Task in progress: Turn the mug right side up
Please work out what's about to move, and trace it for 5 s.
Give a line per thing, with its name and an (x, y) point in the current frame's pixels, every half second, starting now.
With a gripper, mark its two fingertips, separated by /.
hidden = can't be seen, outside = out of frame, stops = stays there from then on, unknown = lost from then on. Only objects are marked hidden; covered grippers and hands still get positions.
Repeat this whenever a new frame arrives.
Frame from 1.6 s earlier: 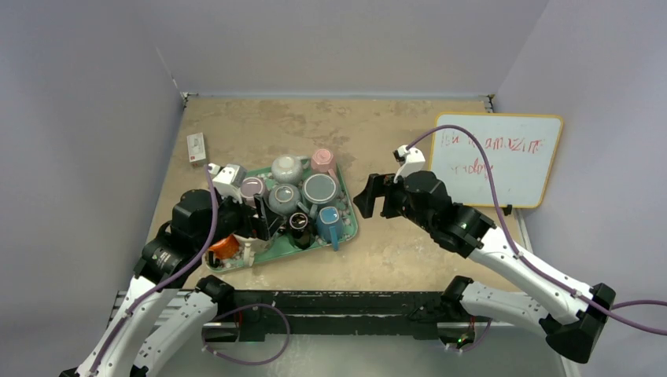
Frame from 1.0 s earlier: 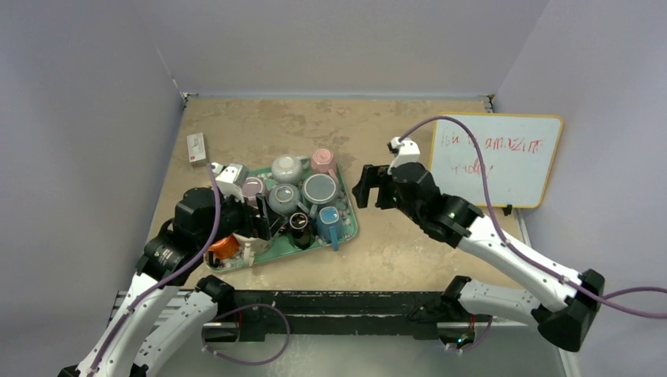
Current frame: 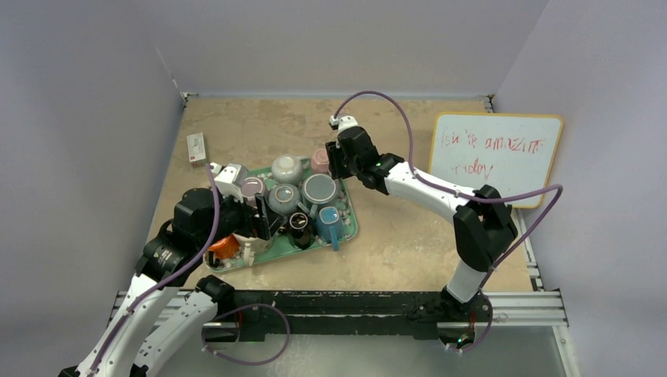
pink mug: (323, 162) (323, 162) (323, 162) (322, 161) (323, 160) (328, 162) (336, 165) (341, 167) (349, 172) (357, 178) (361, 182)
robot's left gripper: (260, 210)/(286, 217) (260, 210)/(286, 217) (259, 209)/(285, 217) (259, 210)/(285, 217) (259, 210)/(285, 217) (260, 210)/(286, 217) (259, 209)/(286, 215) (258, 206)/(284, 212) (282, 189)/(303, 189) (302, 185)/(316, 181) (300, 191)/(315, 187)
robot's right gripper: (330, 168)/(341, 164) (328, 169)/(337, 165) (330, 171)/(338, 168) (330, 174)/(337, 171) (331, 173)/(334, 172) (335, 172)/(338, 170) (339, 166)/(342, 165) (346, 163)/(349, 163) (353, 170)/(356, 171) (356, 168)/(358, 169) (360, 177)/(361, 178)

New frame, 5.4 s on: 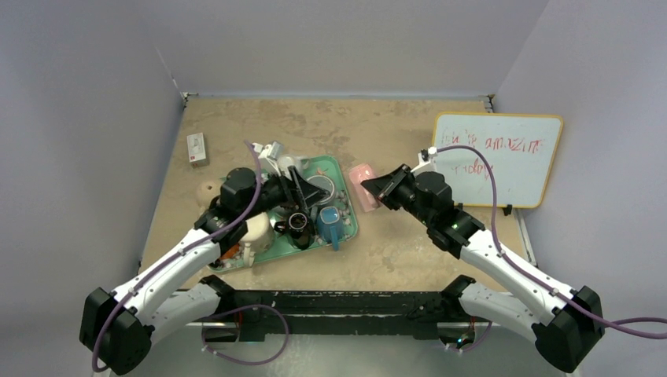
pink mug: (365, 187) (369, 181) (373, 177) (377, 170) (380, 169) (384, 171) (388, 178) (378, 196) (369, 205) (358, 206) (364, 201)
robot's left gripper: (316, 191)/(329, 192) (346, 194)/(363, 206) (367, 185)/(388, 203) (371, 176)/(386, 187) (372, 176)/(388, 186) (379, 177)/(392, 186) (382, 186)/(386, 188) (376, 193)/(379, 196) (379, 191)/(382, 194) (374, 191)/(376, 194) (382, 189)/(385, 192)
robot's right gripper: (363, 182)/(364, 183) (369, 174)/(370, 176) (370, 170)/(371, 171) (374, 165)/(374, 167) (375, 165)/(375, 166) (379, 166)/(380, 167) (385, 173)/(385, 175) (383, 192)/(385, 199) (394, 208)/(404, 221) (405, 218)/(422, 230) (404, 222)/(423, 234)

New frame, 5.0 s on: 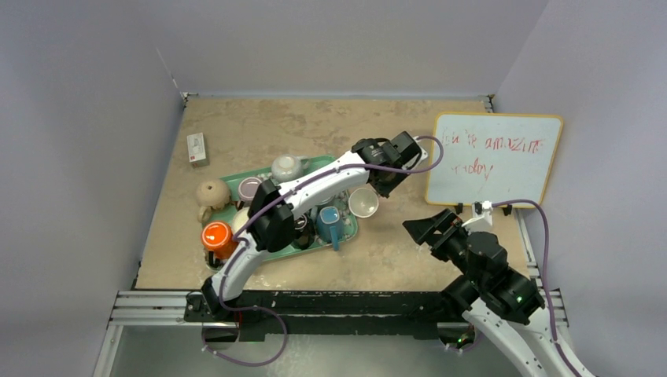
pink mug: (364, 202) (368, 195) (372, 195) (372, 195) (372, 195) (373, 192) (374, 188) (364, 186) (366, 186) (365, 186) (360, 164)
robot's left gripper: (382, 190)/(384, 192) (380, 180)/(387, 186) (375, 159)/(392, 172) (300, 153)/(328, 167) (256, 193)/(285, 206) (251, 198)/(280, 209) stops
robot's right gripper: (404, 222)/(423, 234) (403, 222)/(422, 233) (397, 222)/(416, 232) (379, 219)/(390, 223) (364, 213)/(375, 216) (360, 208)/(372, 211) (358, 200)/(371, 203) (361, 198)/(377, 197) (376, 186)/(393, 172) (380, 199)/(391, 183) (381, 189)/(382, 187)

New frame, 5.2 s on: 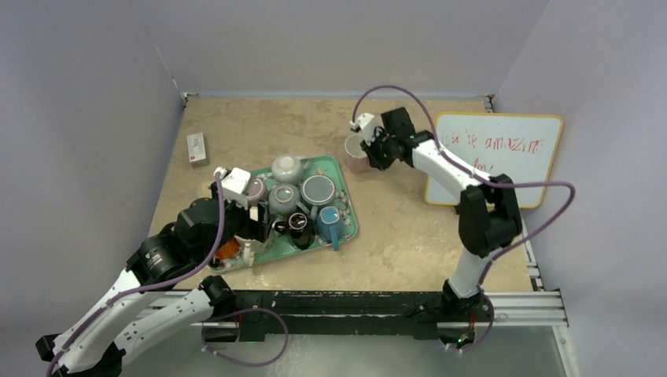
pink mug: (357, 153) (360, 123) (362, 118) stops
robot's right gripper: (373, 163)/(375, 161) (370, 130)/(372, 129) (366, 126)/(379, 119) (379, 128)/(397, 125) (347, 206)/(361, 201) (328, 231)/(342, 225) (329, 235)/(340, 231) (332, 234)/(337, 232) (329, 235)/(338, 232) (328, 232)/(336, 229) (331, 229)/(335, 228)

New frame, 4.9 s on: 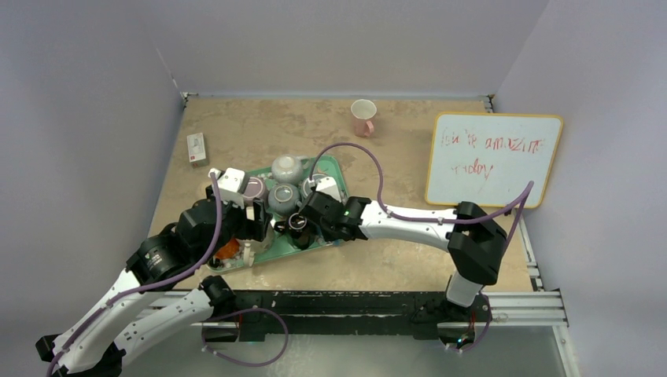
blue mug with yellow flower: (329, 223) (333, 217) (337, 200) (342, 176) (342, 167) (340, 169) (341, 171) (343, 175) (335, 163) (309, 124) (252, 119)
robot's left gripper: (244, 205)/(272, 213) (249, 208)/(276, 215) (279, 216)/(302, 222) (307, 213)/(322, 217) (334, 199)/(344, 204) (339, 194)/(343, 197) (338, 195)/(339, 195) (337, 198)/(338, 198) (333, 192)/(335, 192) (308, 142)/(312, 143) (249, 132)/(253, 132)
robot's right gripper: (330, 230)/(335, 228) (334, 222)/(338, 221) (340, 209)/(344, 209) (344, 189)/(346, 190) (343, 184)/(344, 185) (340, 187)/(340, 188) (340, 191)/(340, 192) (345, 200)/(346, 201) (352, 203)/(361, 208) (347, 208)/(361, 211) (352, 210)/(367, 211)

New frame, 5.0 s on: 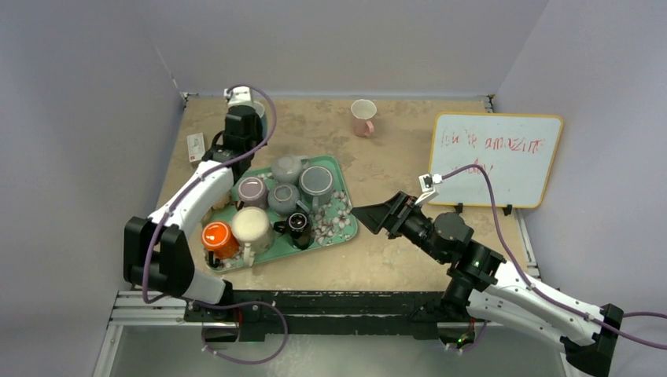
blue mug with yellow flower: (252, 119) hidden hidden hidden hidden hidden (225, 127) stops
robot's left gripper: (251, 132)/(255, 131) (228, 130)/(232, 129) (224, 134)/(228, 133) (223, 139)/(235, 135) (220, 136)/(240, 128) (221, 132)/(246, 125) (245, 190)/(266, 188) (244, 194)/(266, 194) stops
robot's right gripper: (352, 209)/(367, 211) (354, 212)/(371, 211) (355, 211)/(374, 210) (360, 209)/(379, 208) (359, 213)/(380, 213) (347, 216)/(371, 218) (329, 209)/(344, 209) (308, 202)/(322, 202) stops

